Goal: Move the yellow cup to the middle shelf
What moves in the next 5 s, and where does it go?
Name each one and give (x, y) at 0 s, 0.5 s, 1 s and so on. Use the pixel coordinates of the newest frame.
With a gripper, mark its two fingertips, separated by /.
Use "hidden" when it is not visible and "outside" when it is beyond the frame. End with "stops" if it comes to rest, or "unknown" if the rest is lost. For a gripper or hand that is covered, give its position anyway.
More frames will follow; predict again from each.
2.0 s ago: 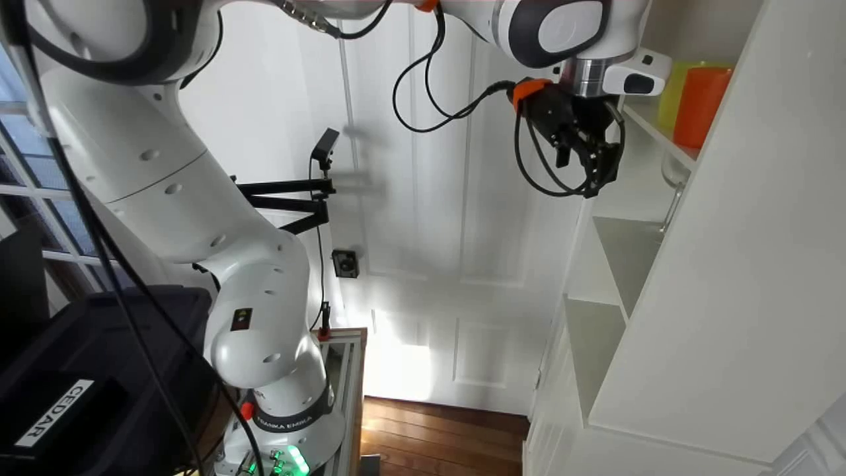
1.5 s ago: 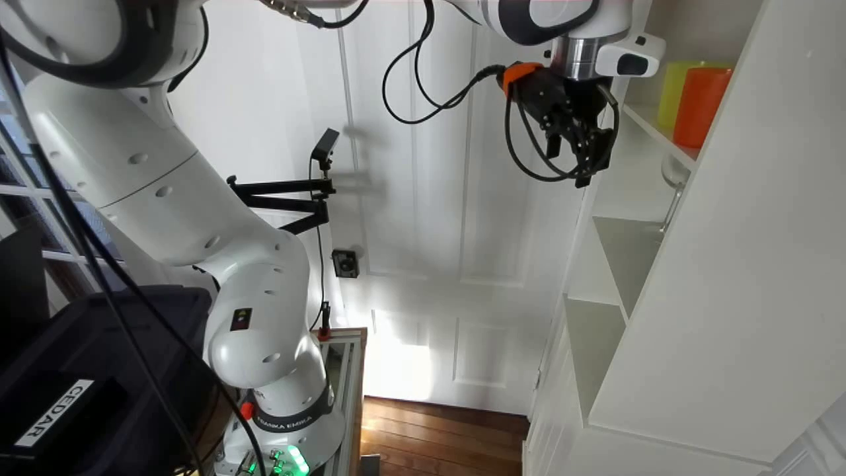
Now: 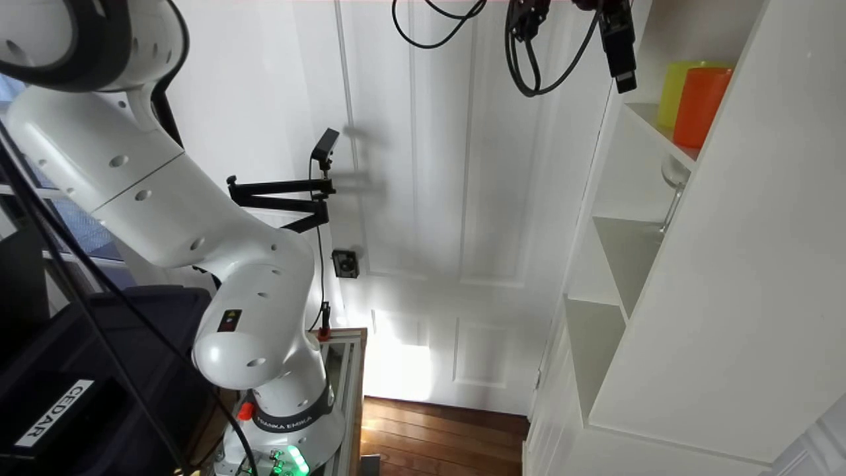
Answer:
yellow cup: (685, 98) (685, 98) (685, 98) (685, 98) (685, 98) (686, 98) (687, 98) (683, 97) (660, 95) (636, 103) (604, 147)
gripper: (628, 89)/(623, 53) (649, 86)/(655, 46) (662, 91)/(673, 48) (662, 103)/(679, 60) (664, 102)/(684, 58) (669, 98)/(691, 52) (669, 108)/(694, 64) (675, 106)/(688, 84) (670, 102)/(671, 100) (638, 111)/(637, 109) (584, 152)/(583, 151)

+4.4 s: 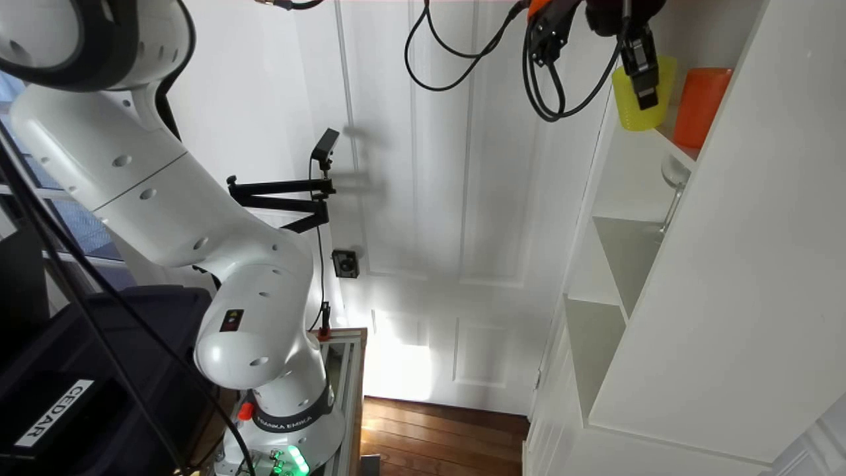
yellow cup: (642, 94) (610, 139) (578, 183) (592, 214) (611, 229) (626, 238) (636, 246) (639, 249) stops
gripper: (649, 105)/(649, 103) (591, 144)/(590, 143) (580, 192)/(579, 191) (592, 228)/(592, 226) (600, 245)/(601, 243) (612, 252)/(614, 250) (619, 260)/(621, 258) (620, 265)/(628, 257) (610, 276)/(635, 249) (608, 274)/(639, 237) (610, 264)/(633, 222)

